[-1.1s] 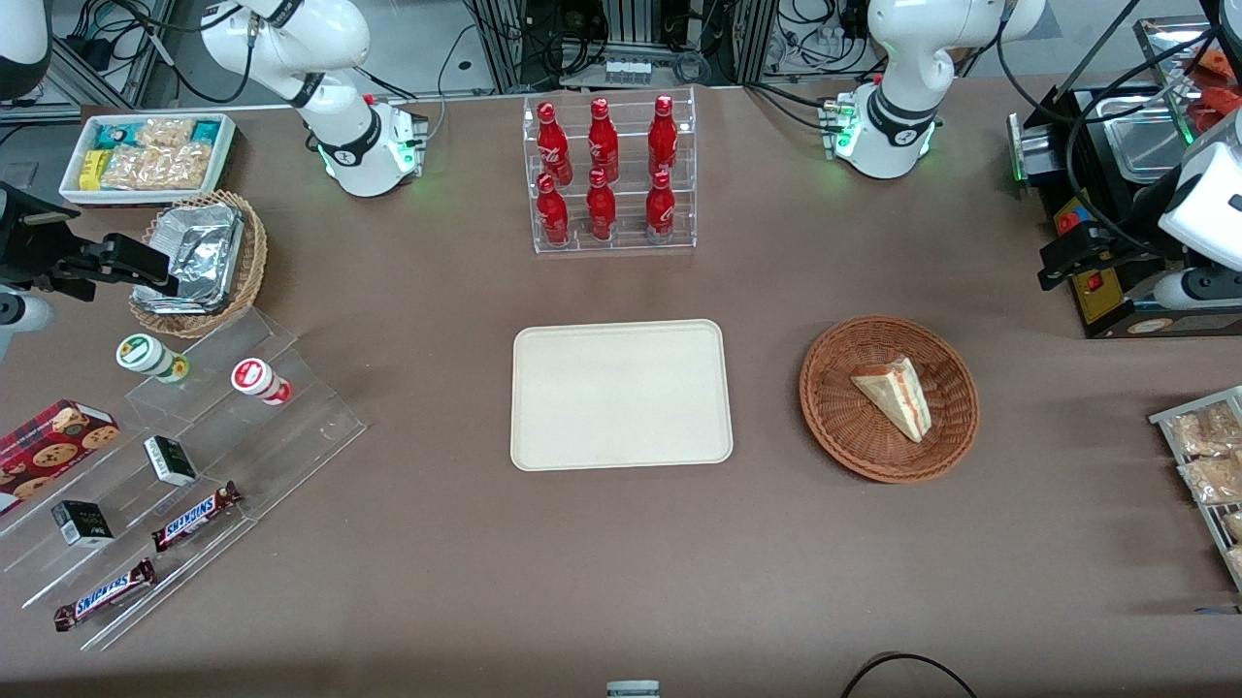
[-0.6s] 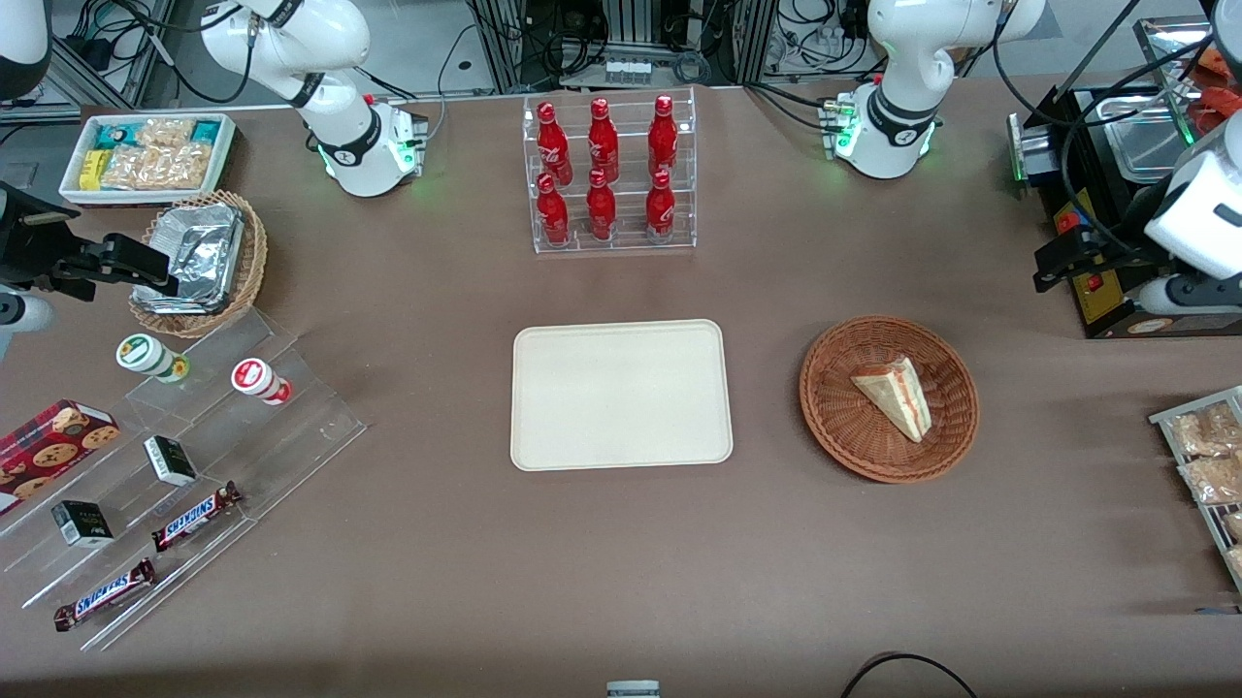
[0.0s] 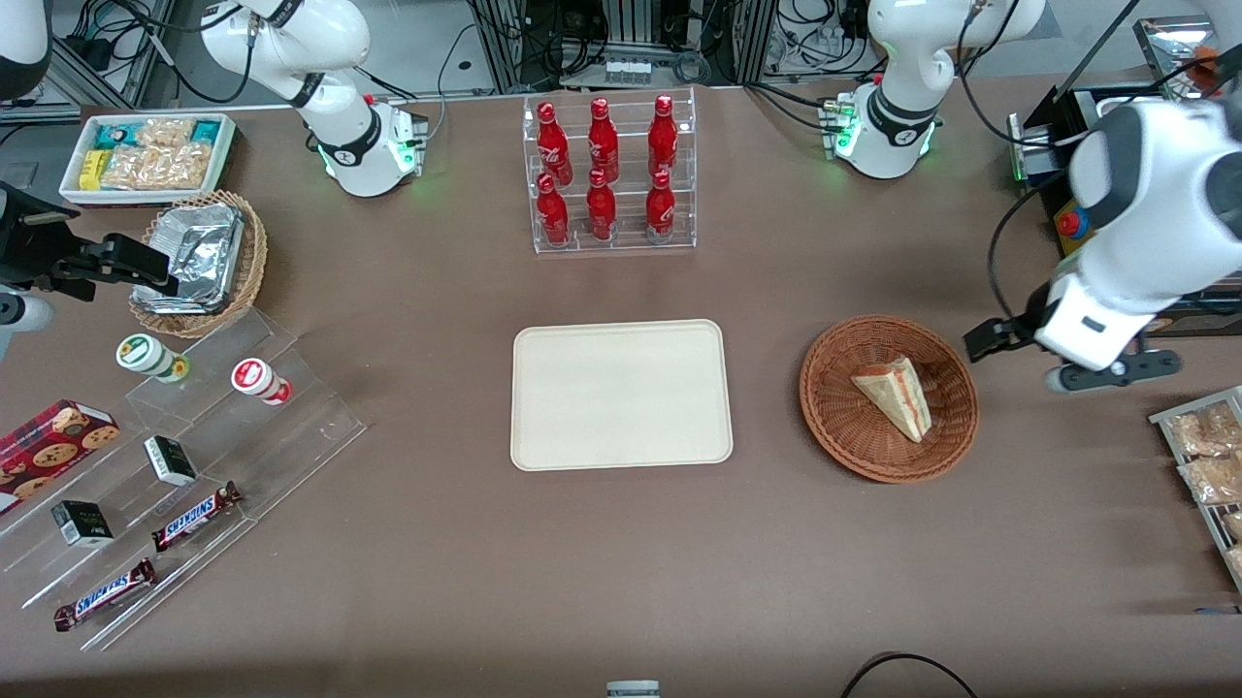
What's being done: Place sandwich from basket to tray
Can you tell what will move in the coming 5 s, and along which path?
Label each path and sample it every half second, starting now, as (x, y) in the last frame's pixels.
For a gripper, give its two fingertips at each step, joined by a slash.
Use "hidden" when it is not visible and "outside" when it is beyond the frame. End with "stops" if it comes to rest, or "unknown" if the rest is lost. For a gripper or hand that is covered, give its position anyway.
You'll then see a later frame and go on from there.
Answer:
triangular sandwich: (895, 397) (895, 397) (895, 397) (895, 397) (901, 397) (920, 398) (810, 404) (718, 395) (628, 386) (617, 396) (619, 399)
gripper: (971, 358)/(1035, 345) (918, 376)/(962, 346) (894, 386)/(934, 357) (883, 385)/(921, 358) (895, 387)/(909, 376) (935, 376)/(943, 371) (803, 374)/(813, 371) (688, 350)/(697, 349) (627, 356)/(635, 356) (613, 372)/(622, 372) (617, 378)/(631, 377)

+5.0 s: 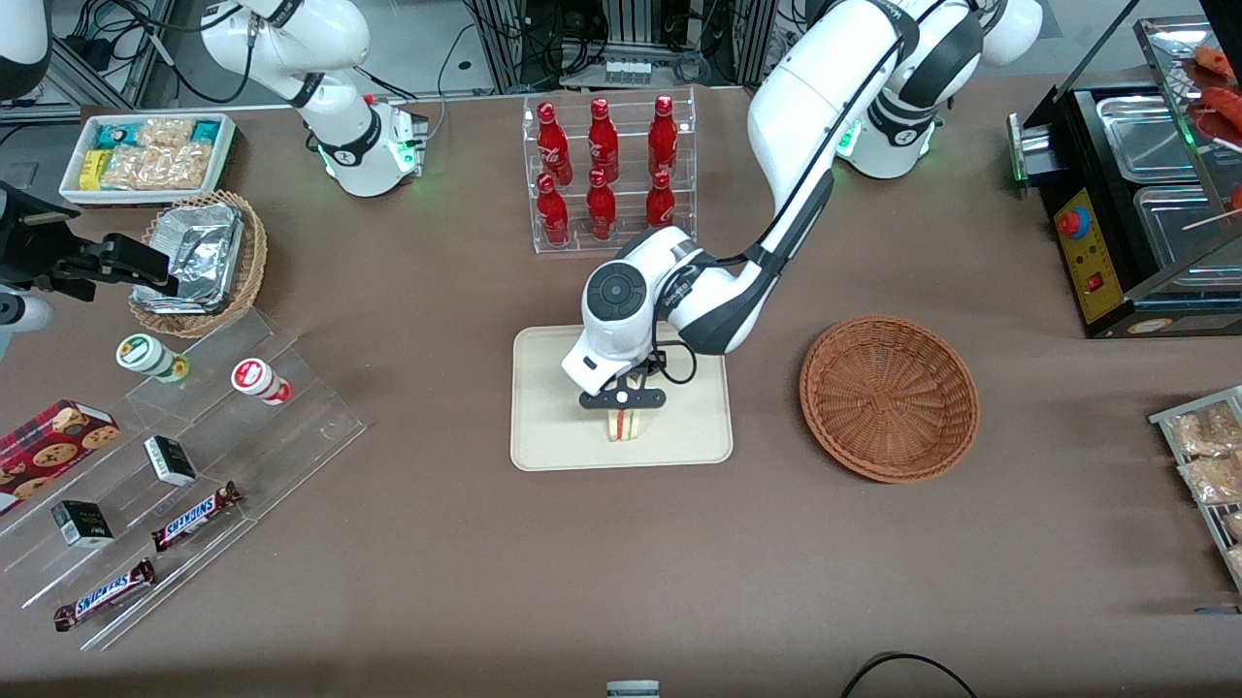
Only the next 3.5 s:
gripper: (616, 378)/(632, 377) (586, 374)/(638, 373) (603, 356)/(664, 347) (780, 340)/(849, 316) (905, 303)/(982, 286) (1019, 275)/(1102, 270) (1074, 257)/(1158, 257) (1088, 277)/(1174, 277)

